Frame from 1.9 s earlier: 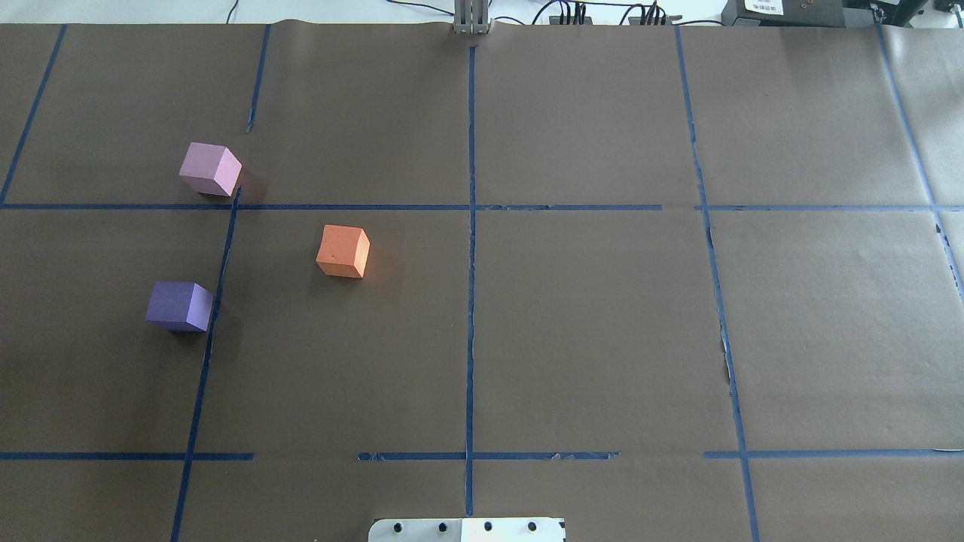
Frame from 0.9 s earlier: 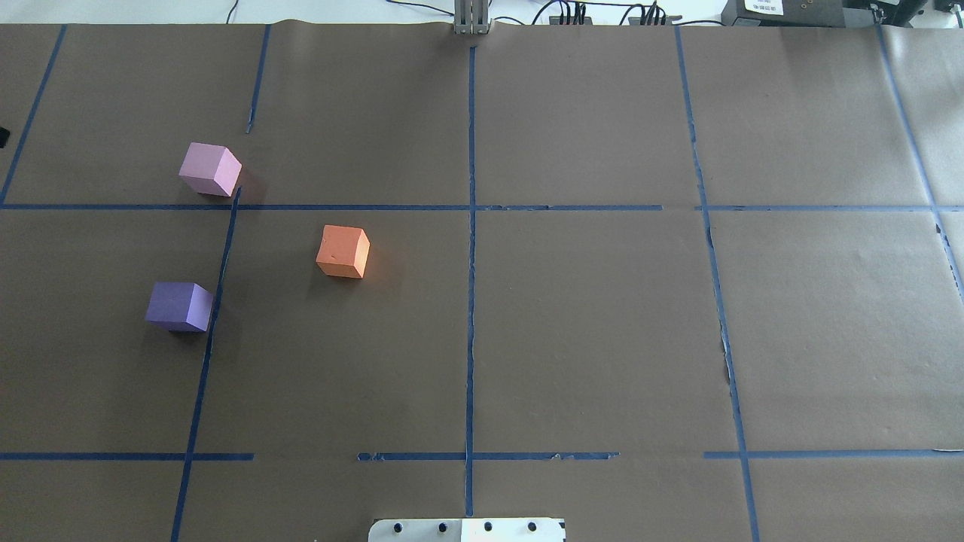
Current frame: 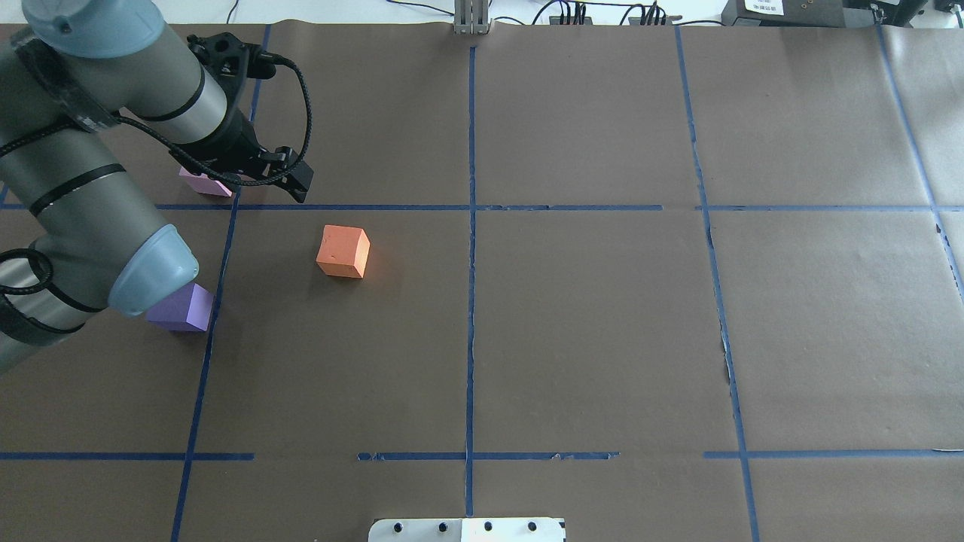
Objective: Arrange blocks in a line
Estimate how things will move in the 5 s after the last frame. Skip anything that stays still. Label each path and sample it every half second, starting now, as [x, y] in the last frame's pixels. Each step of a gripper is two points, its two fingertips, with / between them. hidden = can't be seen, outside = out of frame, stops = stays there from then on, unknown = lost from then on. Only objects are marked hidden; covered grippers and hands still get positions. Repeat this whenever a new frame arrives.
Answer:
orange block: [343, 251] [343, 251] [343, 251] [343, 251] [343, 251] [340, 249] [315, 233] [289, 216] [251, 209] [219, 217] [198, 226]
robot gripper: [300, 197]/[232, 191] [341, 226]/[275, 221] [360, 241]/[297, 237] [365, 247]/[303, 244] [372, 258]/[313, 255] [370, 256]/[314, 253] [340, 234]/[287, 230] [310, 212]/[260, 206] [269, 201]/[223, 195] [235, 210]/[190, 204] [212, 218]/[169, 212]

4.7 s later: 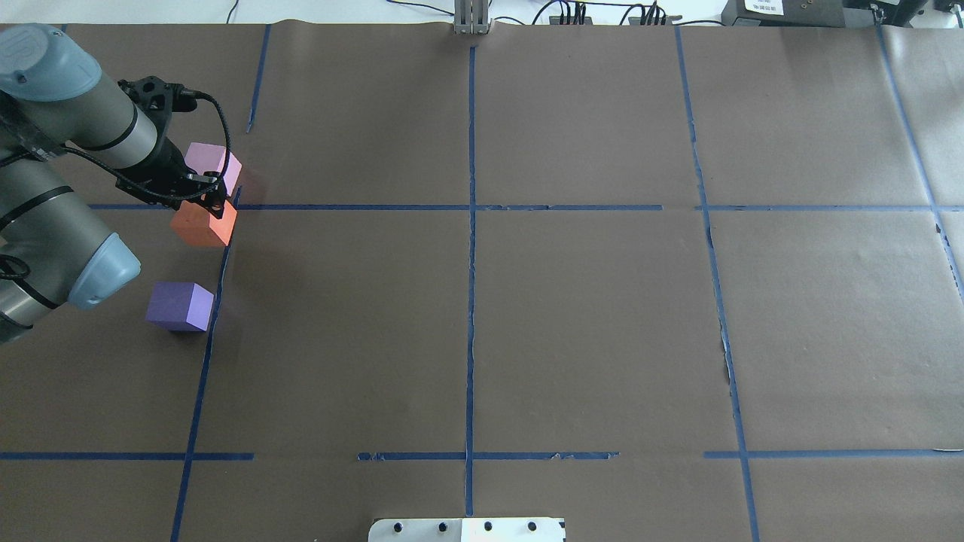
robot gripper: [218, 214]/[175, 208] [206, 222]/[164, 216] [208, 225]/[159, 220] [211, 224]/[156, 222] [200, 201]/[139, 198] [184, 176]/[120, 170] outside outside outside outside outside

